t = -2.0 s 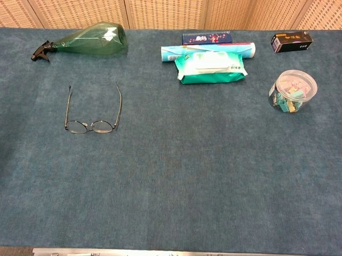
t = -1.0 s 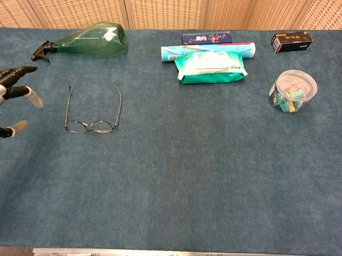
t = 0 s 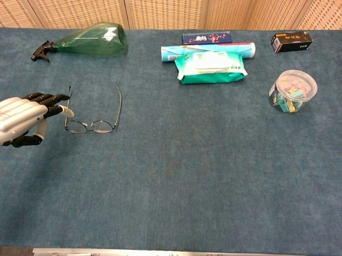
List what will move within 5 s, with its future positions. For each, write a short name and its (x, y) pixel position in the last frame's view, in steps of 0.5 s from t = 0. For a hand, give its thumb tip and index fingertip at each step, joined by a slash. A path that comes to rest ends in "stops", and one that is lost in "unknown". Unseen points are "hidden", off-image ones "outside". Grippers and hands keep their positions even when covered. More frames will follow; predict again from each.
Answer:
thin metal-framed eyeglasses: (93, 114) (93, 114) (92, 113) (91, 113) (85, 115) (83, 133) (82, 135) stops
white and black robot hand: (43, 117)/(73, 116) (45, 124)/(76, 115) (47, 128)/(78, 119) (48, 132)/(79, 122) (48, 142)/(80, 131) (44, 154)/(77, 141) (34, 156)/(68, 143) (12, 140)/(44, 126) (11, 125)/(34, 103) (19, 114)/(35, 82) (29, 108)/(44, 76)

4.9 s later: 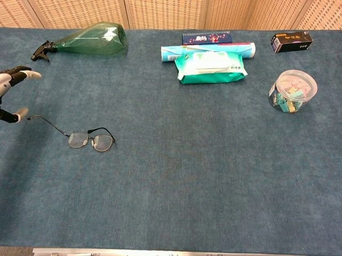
thin metal-framed eyeglasses: (81, 136) (81, 136) (86, 138) (89, 140) (91, 142) (88, 144) stops
white and black robot hand: (27, 109)/(41, 76) (41, 107)/(56, 73) (54, 110)/(70, 77) (66, 118)/(83, 87) (75, 127)/(94, 98) (80, 135)/(99, 107) (80, 140)/(98, 112) (76, 140)/(95, 112) (64, 125)/(81, 93) (59, 109)/(75, 71) (79, 110)/(98, 69)

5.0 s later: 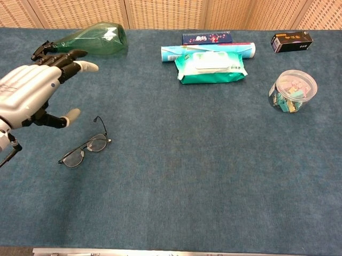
white and black robot hand: (79, 110)/(98, 69) (98, 111)/(119, 73) (100, 103)/(122, 65) (106, 106)/(130, 68) (116, 110)/(141, 74) (113, 113)/(138, 78) (103, 111)/(125, 75) (90, 113)/(111, 78) (88, 122)/(108, 88) (96, 130)/(118, 95) (96, 123)/(119, 86)

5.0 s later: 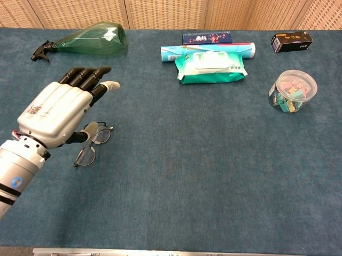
thin metal-framed eyeglasses: (93, 143) (93, 143) (93, 143) (92, 143) (90, 143) (89, 144) (88, 148) stops
white and black robot hand: (96, 122)/(119, 86) (93, 122)/(114, 69) (93, 124)/(113, 72) (88, 129)/(106, 79) (84, 138)/(101, 90) (82, 146)/(99, 101) (86, 153)/(103, 108) (86, 155)/(105, 111) (80, 145)/(97, 100) (78, 148)/(93, 104) (37, 132)/(53, 80)

